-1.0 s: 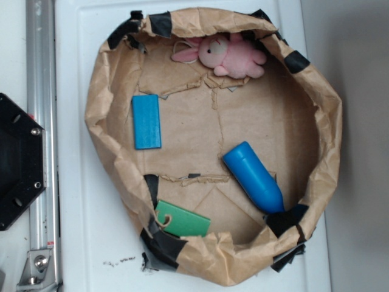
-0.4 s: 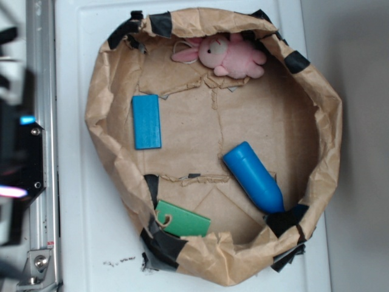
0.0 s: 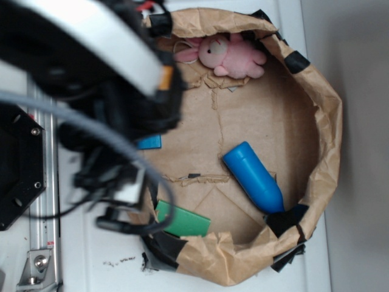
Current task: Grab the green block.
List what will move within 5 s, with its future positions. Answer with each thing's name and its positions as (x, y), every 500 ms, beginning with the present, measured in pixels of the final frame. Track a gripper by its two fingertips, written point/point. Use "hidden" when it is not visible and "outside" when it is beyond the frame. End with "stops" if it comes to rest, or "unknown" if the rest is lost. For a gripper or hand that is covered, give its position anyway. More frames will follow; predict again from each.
black robot gripper: (125, 116)/(115, 155) (172, 135)/(153, 165) (219, 154)/(190, 175) (239, 163)/(206, 180) (241, 165)/(207, 182) (243, 168)/(208, 184) (245, 166)/(210, 183) (246, 159)/(213, 178) (250, 152)/(220, 172) (251, 156)/(221, 176) (249, 172)/(216, 191)

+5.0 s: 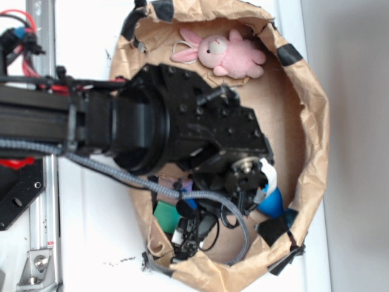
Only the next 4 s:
green block: (182, 221) (182, 221) (179, 217) (177, 214) stops
blue plastic bottle: (258, 184) (256, 187) hidden (246, 186) stops
black robot gripper: (249, 172)/(216, 191) (248, 186)/(214, 203) (244, 183)/(210, 194) (244, 158)/(211, 170) (246, 155)/(213, 170) (236, 179)/(202, 192) (236, 181)/(202, 196) (234, 186)/(200, 200) (229, 198)/(196, 209)

